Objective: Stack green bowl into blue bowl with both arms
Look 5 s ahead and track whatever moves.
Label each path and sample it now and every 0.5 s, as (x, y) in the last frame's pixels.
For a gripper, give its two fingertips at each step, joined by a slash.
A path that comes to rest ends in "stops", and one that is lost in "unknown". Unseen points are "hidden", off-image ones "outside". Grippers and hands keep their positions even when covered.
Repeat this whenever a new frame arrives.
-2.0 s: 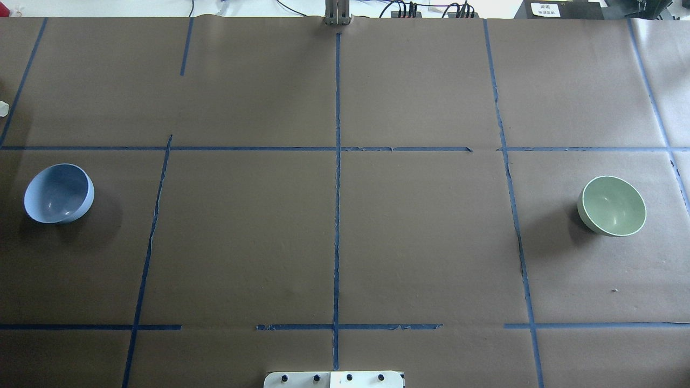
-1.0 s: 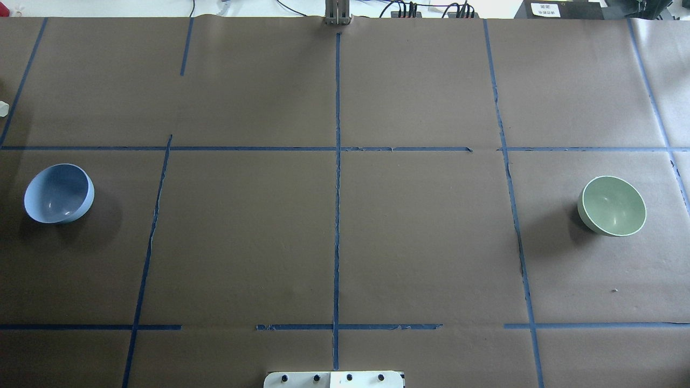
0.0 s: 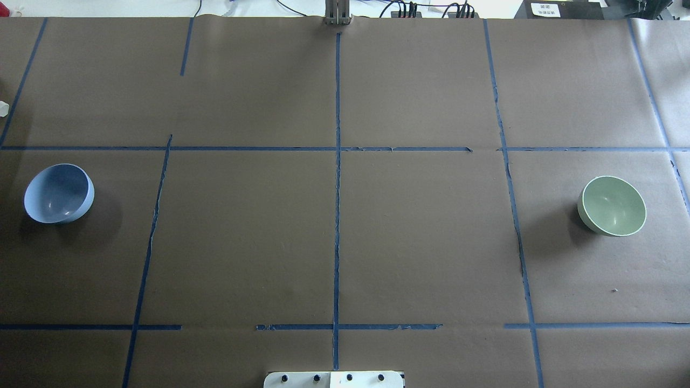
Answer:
blue bowl: (59, 194) (59, 194) (59, 194) (60, 194) (61, 193) (61, 193) (122, 177) (184, 161) (237, 159) (281, 175) (324, 191)
robot's left gripper: outside outside outside/(16, 195) (2, 206)/(39, 201) (11, 205)/(45, 201) (35, 206)/(49, 204) (46, 204)/(48, 203) (112, 167)/(114, 166) (254, 176)/(256, 175) (307, 197)/(309, 197) (299, 204)/(314, 199)

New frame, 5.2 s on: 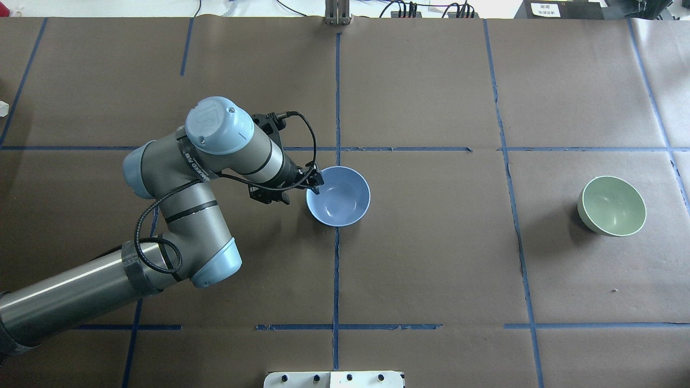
green bowl: (611, 206) (611, 206) (611, 206) (611, 206) (583, 189) (539, 162) (495, 135) (432, 133) (363, 153) (343, 177) (340, 182)
robot's left gripper: (291, 197)/(314, 189) (236, 157)/(275, 137) (165, 138)/(210, 117) (148, 138)/(194, 118) (140, 141)/(186, 121) (134, 144)/(180, 124) (97, 151)/(143, 136) (24, 141)/(72, 140) outside/(23, 134) outside outside
robot's right gripper: outside (687, 150)/outside (641, 192)/(675, 194) (624, 207)/(656, 208) (627, 207)/(636, 208) (616, 193)/(617, 193) (538, 141)/(539, 142) (452, 135)/(454, 136) (385, 163)/(387, 164) (367, 188)/(369, 189) (365, 193)/(367, 193)

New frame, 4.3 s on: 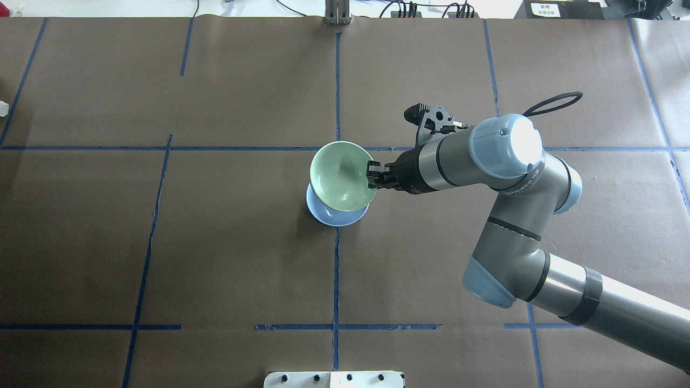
green bowl: (344, 176) (341, 181) (338, 185) (338, 191) stops
robot's right gripper: (370, 183)/(372, 183) (365, 193)/(367, 193) (364, 193)/(366, 193) (359, 186)/(369, 188) (352, 178)/(387, 186) (400, 139)/(438, 149) (501, 113)/(540, 110) (615, 105)/(651, 93) outside outside outside

